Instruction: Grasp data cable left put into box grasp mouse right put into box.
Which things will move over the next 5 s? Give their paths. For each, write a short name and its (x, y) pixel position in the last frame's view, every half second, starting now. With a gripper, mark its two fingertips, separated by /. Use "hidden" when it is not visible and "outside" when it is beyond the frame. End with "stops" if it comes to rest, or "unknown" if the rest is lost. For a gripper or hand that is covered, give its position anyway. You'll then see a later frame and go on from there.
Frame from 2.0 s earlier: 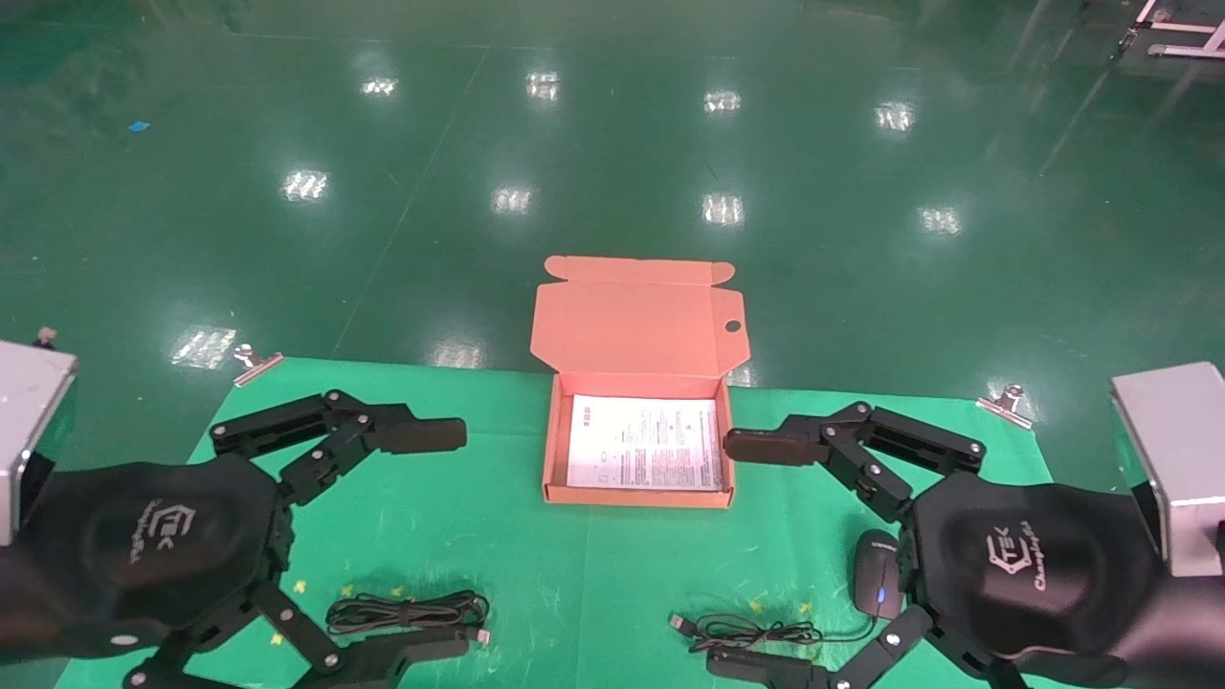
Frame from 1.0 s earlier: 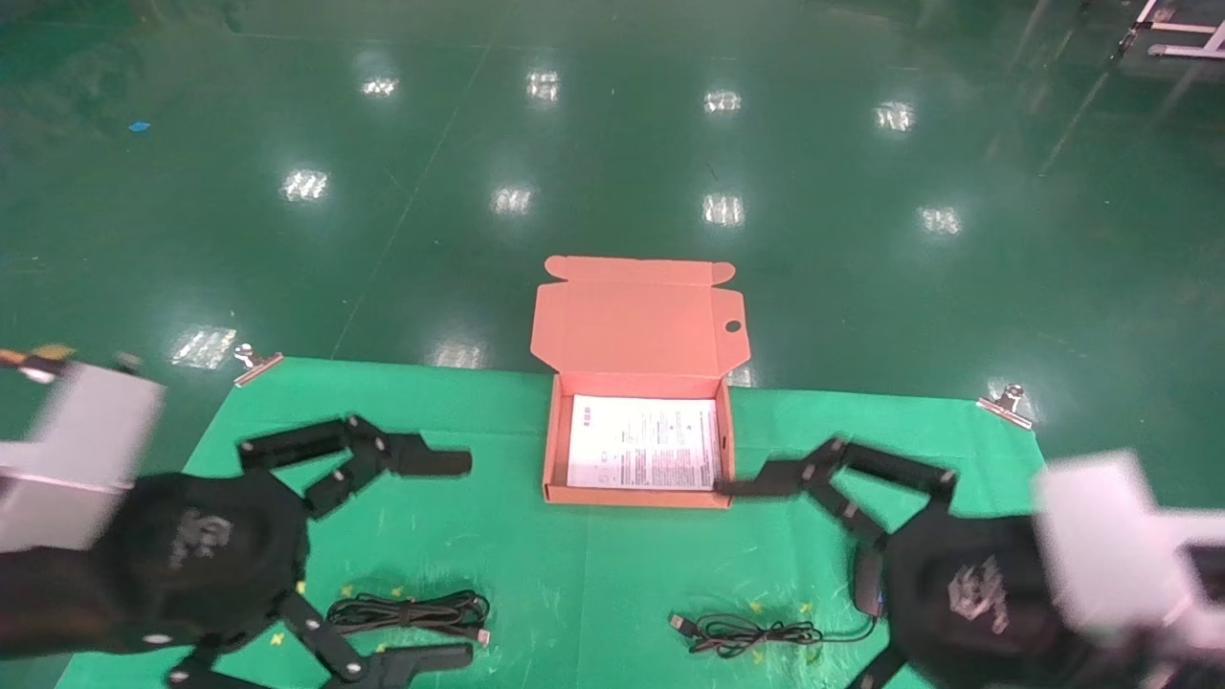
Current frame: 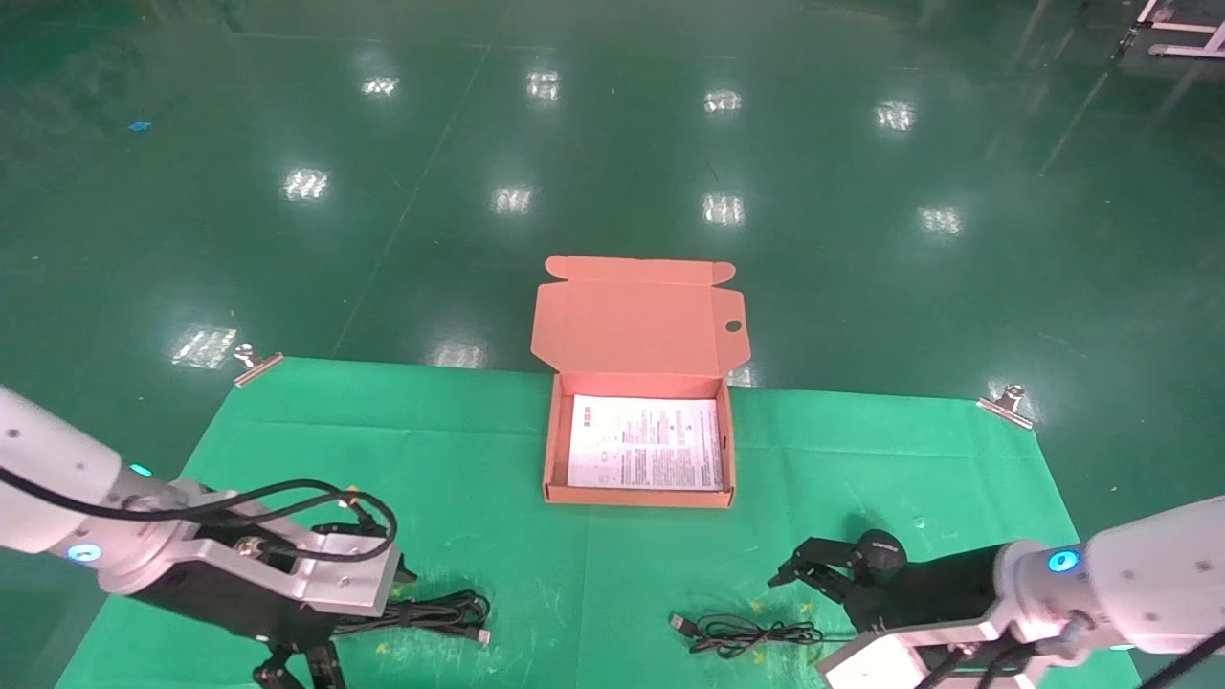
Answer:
black bundled data cable: (408, 612) (408, 612) (408, 612) (408, 612) (408, 612) (408, 612) (409, 610) (405, 609) (385, 538) (398, 367) (444, 218)
black wired mouse: (877, 574) (877, 574) (877, 574) (877, 574) (877, 574) (877, 574) (877, 574) (878, 571) (854, 525) (760, 344) (672, 264)
robot's left gripper: outside/(411, 601) (370, 672)/(397, 587) (388, 655)/(400, 576) (388, 653)/(396, 577) (390, 647)/(398, 580) (395, 637)/(400, 593) (399, 623)/(400, 609) (394, 617)/(394, 611) (364, 549)/(365, 544) (381, 381)/(381, 377) (414, 240)/(414, 235)
robot's right gripper: (831, 686)/(781, 603) (825, 672)/(778, 598) (796, 663)/(758, 590) (794, 658)/(759, 586) (794, 653)/(762, 588) (785, 644)/(764, 601) (776, 630)/(768, 615) (779, 621)/(777, 616) (822, 509)/(821, 504) (782, 280)/(782, 275) (678, 150)/(678, 145)

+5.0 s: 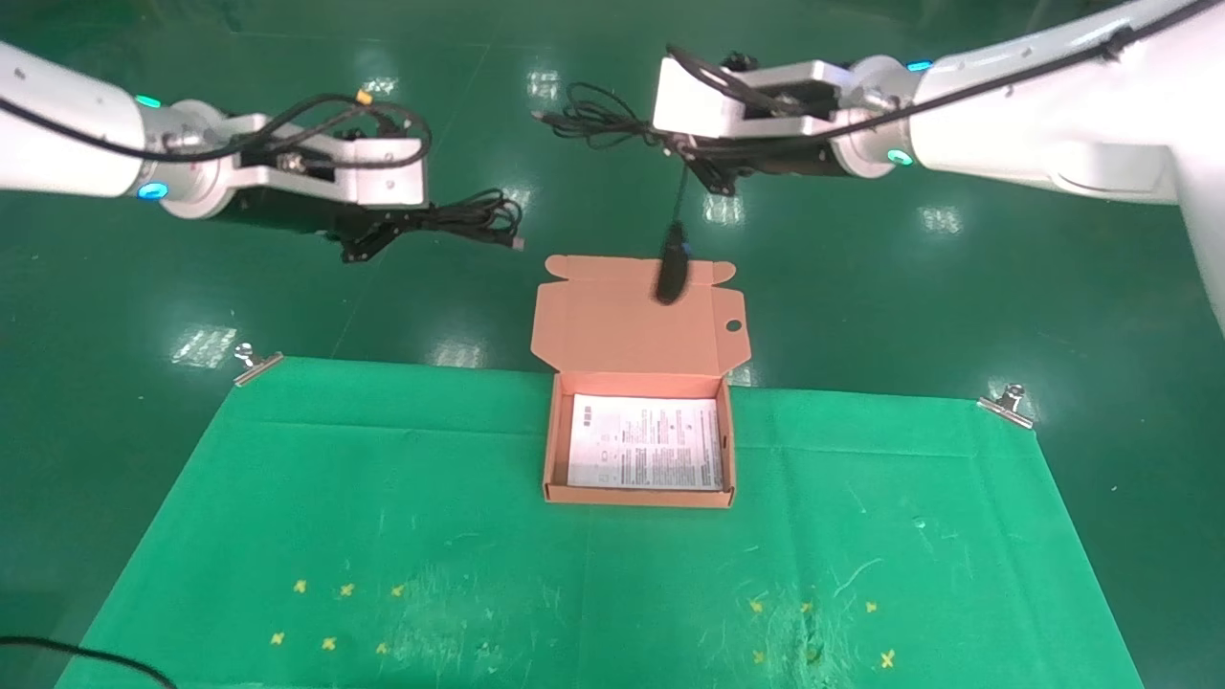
black bundled data cable: (444, 218) (429, 211) (348, 250) (314, 268) (312, 270) (313, 271) (399, 296) (515, 337) (595, 385) (622, 406) (612, 433)
black wired mouse: (672, 264) (714, 245) (662, 307) (615, 376) (594, 430) (609, 451) (629, 464) (637, 469) stops
robot's left gripper: (414, 240)/(414, 235) (396, 223)/(396, 218) (315, 261)/(315, 256) (273, 277)/(273, 273) (272, 279)/(272, 274) (276, 281)/(276, 276) (377, 304)/(377, 300) (513, 343)/(513, 338) (587, 390)/(588, 386) (601, 403)/(601, 397) (585, 369)/(586, 349)
robot's right gripper: (678, 150)/(678, 145) (657, 162)/(658, 156) (621, 226)/(622, 221) (582, 293)/(582, 288) (576, 354)/(577, 349) (628, 397)/(629, 393) (653, 401)/(655, 391) (756, 373)/(766, 341) (824, 384)/(843, 326) (836, 389)/(859, 320) (841, 370)/(865, 300)

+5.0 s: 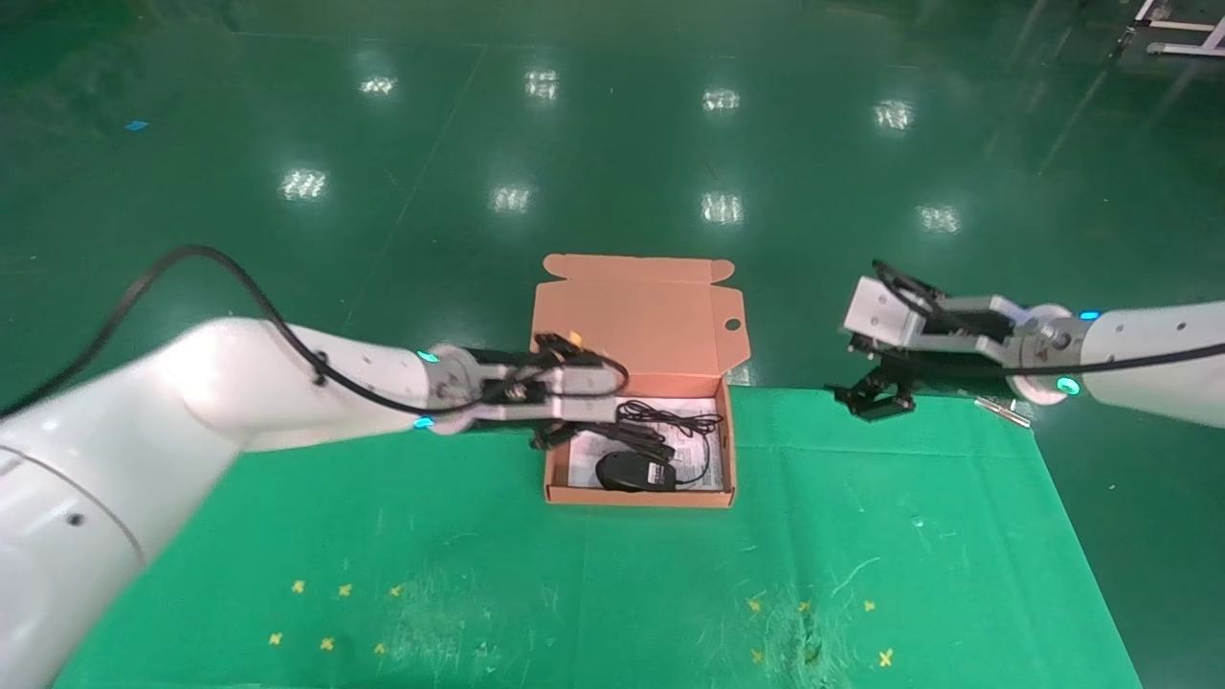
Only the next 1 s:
robot's left gripper: (585, 369)/(586, 349) (544, 299)/(539, 249) (564, 360)/(541, 291)
robot's right gripper: (841, 370)/(865, 300) (853, 358)/(876, 284) (783, 417)/(811, 345)

